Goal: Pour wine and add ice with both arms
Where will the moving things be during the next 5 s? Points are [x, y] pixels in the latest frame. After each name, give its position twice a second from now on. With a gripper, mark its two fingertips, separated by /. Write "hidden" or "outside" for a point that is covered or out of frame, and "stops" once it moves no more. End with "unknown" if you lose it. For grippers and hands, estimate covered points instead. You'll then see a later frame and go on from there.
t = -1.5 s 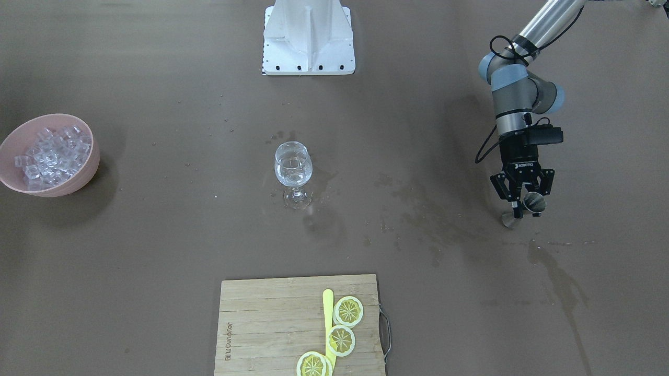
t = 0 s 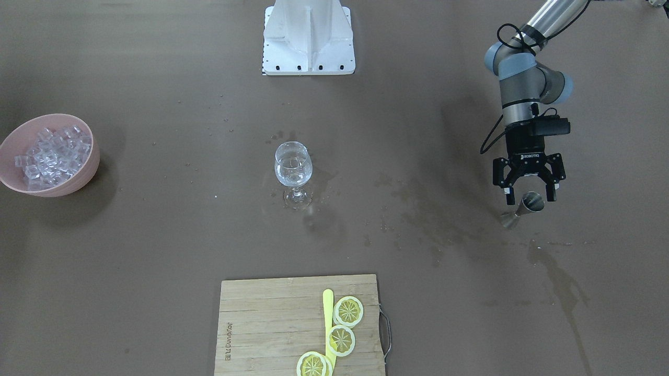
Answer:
robot's left gripper: [550, 202]/[512, 205] [555, 186]/[517, 188] [545, 174]/[505, 174] [555, 172]/[514, 172] [605, 169]/[564, 170] [631, 166]/[588, 167] [644, 172]/[602, 177] [642, 175]/[602, 180] [650, 168]/[612, 174] stops
robot's right gripper: outside outside outside outside [3, 149]/outside [41, 140]/outside [55, 142]/[10, 155] [63, 152]/[19, 165] [70, 158]/[28, 170] [76, 158]/[37, 170] [75, 159]/[41, 169]

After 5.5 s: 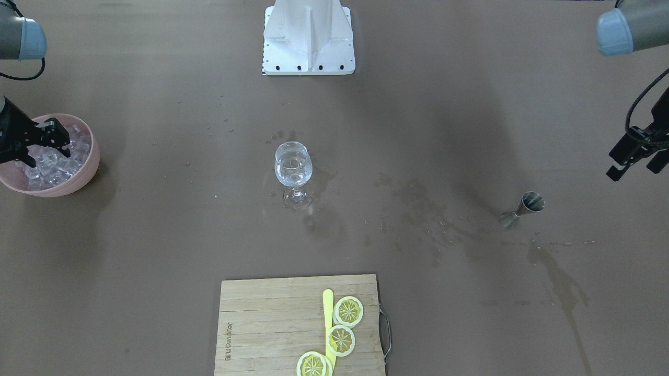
clear ice cube: [46, 163] [46, 163] [45, 162] [44, 162] [50, 162] [97, 162] [167, 153] [218, 147] [250, 146] [283, 144] [290, 158]
robot's left gripper: [650, 171]/[613, 178] [650, 171]/[612, 178] [650, 171]/[612, 178] [659, 172]/[619, 179] outside/[649, 176] outside/[660, 164] outside outside outside outside outside
robot's right gripper: [72, 159]/[40, 169] [69, 161]/[41, 169] [61, 165]/[50, 168] [55, 165]/[44, 168] [58, 166]/[47, 170] [92, 170]/[81, 174] [179, 158]/[169, 161] [248, 145]/[238, 147] [279, 144]/[268, 147] [294, 149]/[284, 152] [298, 148]/[287, 151]

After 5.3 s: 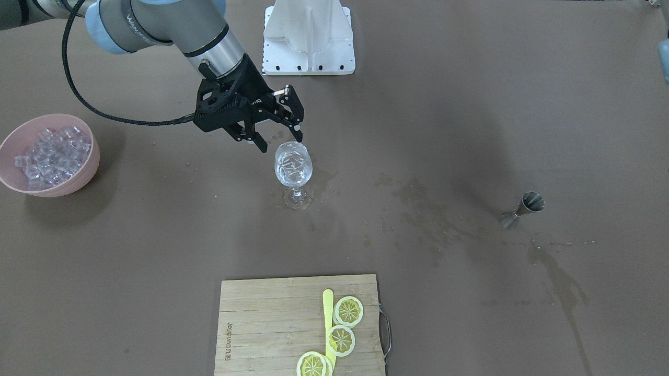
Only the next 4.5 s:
robot's right gripper: [301, 145]/[271, 154] [236, 157]/[192, 171] [101, 175]/[52, 189] outside outside outside outside outside stops

